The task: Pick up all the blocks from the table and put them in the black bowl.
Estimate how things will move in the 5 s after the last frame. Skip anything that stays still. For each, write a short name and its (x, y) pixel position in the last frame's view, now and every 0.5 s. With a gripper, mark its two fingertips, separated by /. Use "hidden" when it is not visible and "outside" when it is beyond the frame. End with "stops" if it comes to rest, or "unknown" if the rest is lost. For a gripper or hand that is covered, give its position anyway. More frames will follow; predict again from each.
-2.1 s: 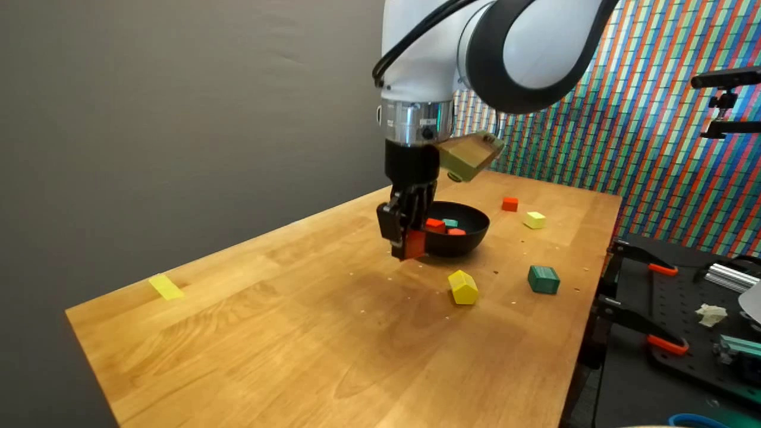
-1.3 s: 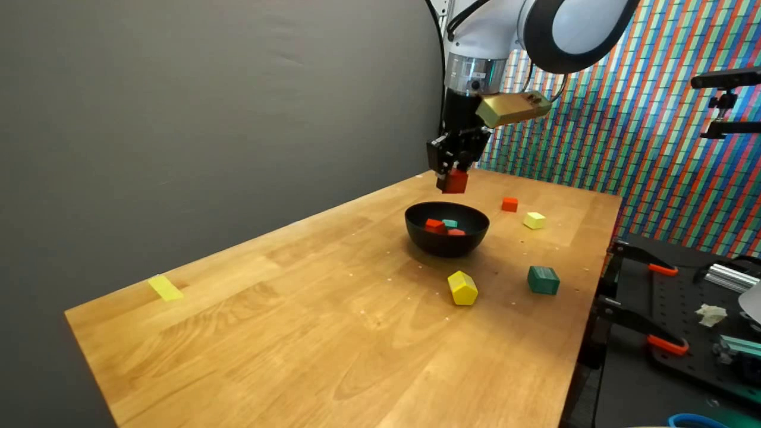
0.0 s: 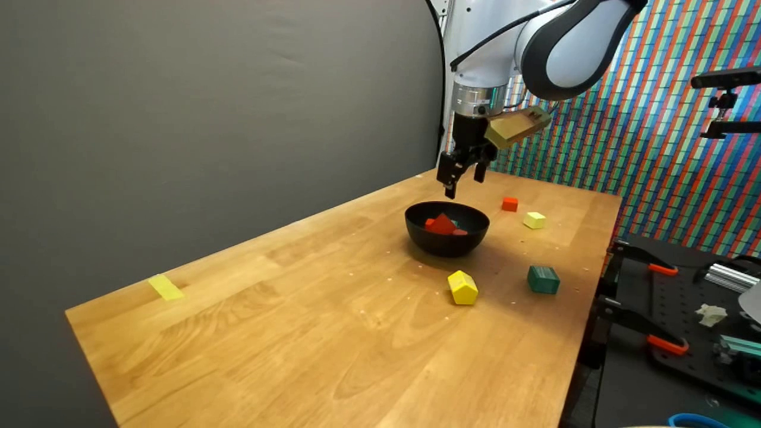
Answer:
red cube: (510, 204) (510, 204) (510, 204) (510, 204) (509, 204) (509, 204) (487, 199) (463, 193) (443, 196) (433, 218) (433, 218)
gripper: (476, 182)/(450, 198) (513, 161)/(485, 168) (515, 166)/(486, 173) (531, 188)/(498, 189) (523, 206)/(493, 203) (518, 208)/(500, 206) (499, 189)/(484, 187) (460, 167)/(444, 166) (453, 199)/(434, 199) (493, 169)/(461, 172) (517, 186)/(484, 189)

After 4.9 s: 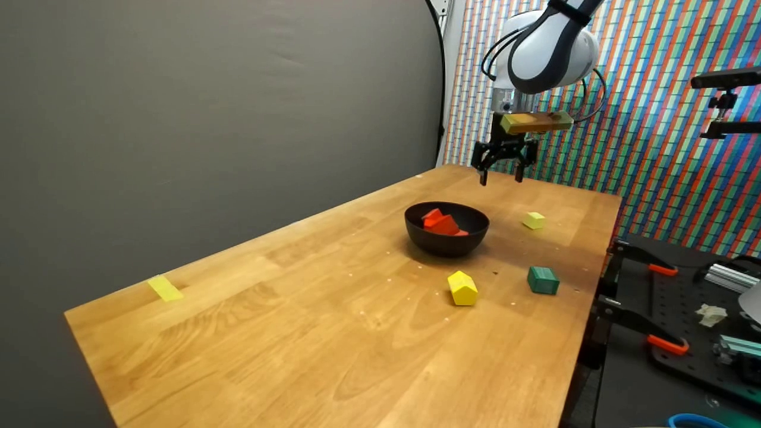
small orange-red block: hidden hidden hidden hidden (458, 176) (461, 195) (463, 214) (466, 232) stops
gripper: (517, 182)/(485, 185) (502, 206)/(468, 206) (489, 221)/(465, 220) (482, 218)/(468, 218) (464, 179)/(450, 178) (471, 189)/(456, 190) (492, 196)/(459, 197) (548, 191)/(513, 197) (551, 195)/(523, 204) (557, 199)/(530, 207) (550, 216)/(523, 221)

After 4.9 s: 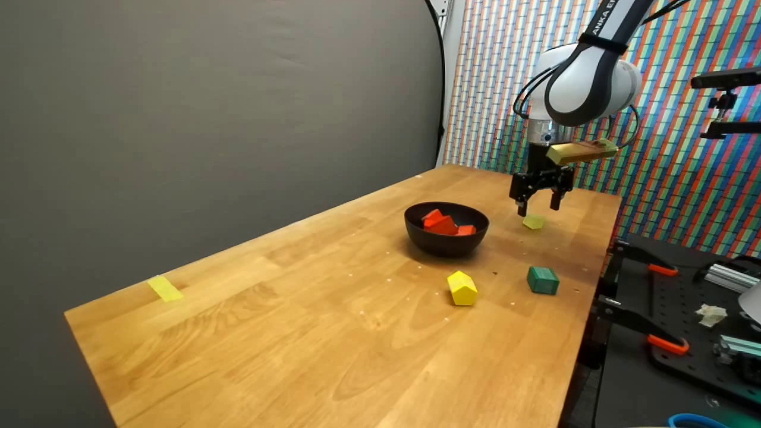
pale yellow cube: (534, 220) (529, 218) (496, 202) (448, 179) (419, 222) stops
gripper: (553, 210)/(523, 216) (540, 221)/(525, 222) (506, 186)/(494, 186) (453, 178)/(440, 174) (470, 189)/(442, 185) (496, 195)/(461, 192) (545, 217)/(505, 218) (561, 232)/(518, 234) (557, 251)/(514, 254) (570, 271)/(530, 276) (562, 280)/(542, 283)

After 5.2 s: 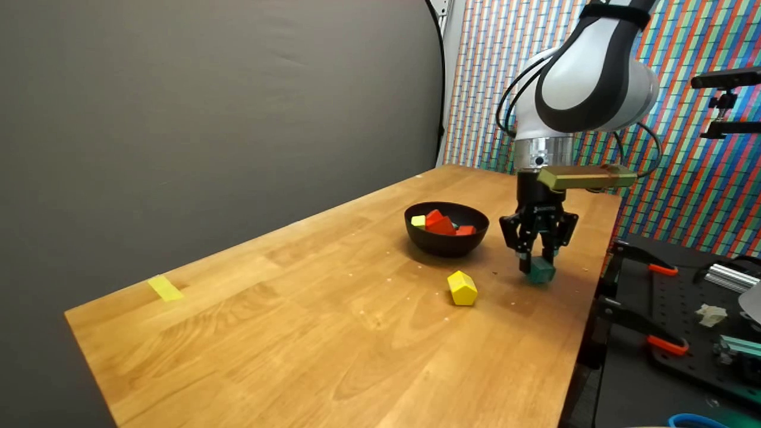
dark green block: (540, 270) (496, 204) (451, 187) (450, 213) (455, 215) stops
yellow pentagonal block: (463, 288) (463, 288) (463, 288) (463, 288) (463, 288) (463, 288) (463, 288) (459, 292) (454, 297) (447, 297) (447, 297)
gripper: (547, 271)/(528, 273) (502, 206)/(486, 207) (449, 188)/(433, 186) (456, 197)/(431, 198) (464, 198)/(433, 201) (469, 191)/(437, 193) (482, 212)/(448, 220) (489, 262)/(458, 278) (465, 276)/(433, 292) (467, 283)/(432, 298) (466, 291)/(435, 303)

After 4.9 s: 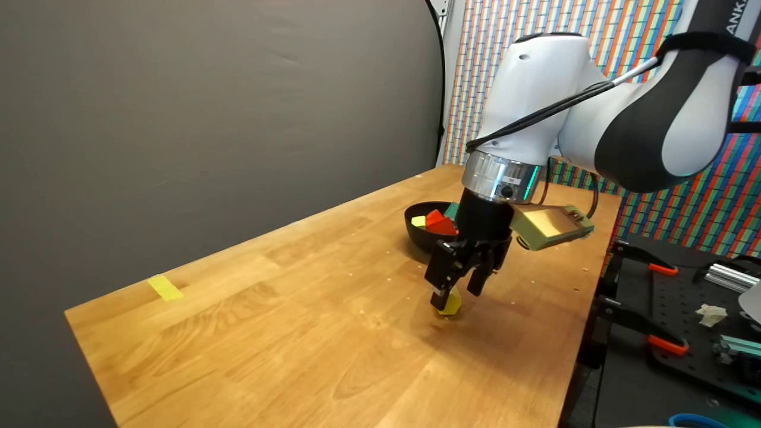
yellow pentagonal block: (447, 297) (447, 297) (451, 309) (451, 310) (455, 309) (452, 295) (441, 213) (460, 149) (465, 185) (463, 200) (461, 214)
gripper: (471, 294)/(438, 308) (438, 277)/(425, 281) (458, 296)/(433, 305) (466, 297)/(422, 309) (475, 311)/(437, 322) (461, 307)/(433, 313) (447, 227)/(419, 221) (466, 162)/(443, 153) (473, 197)/(452, 195) (468, 205)/(448, 206) (467, 209)/(447, 211)

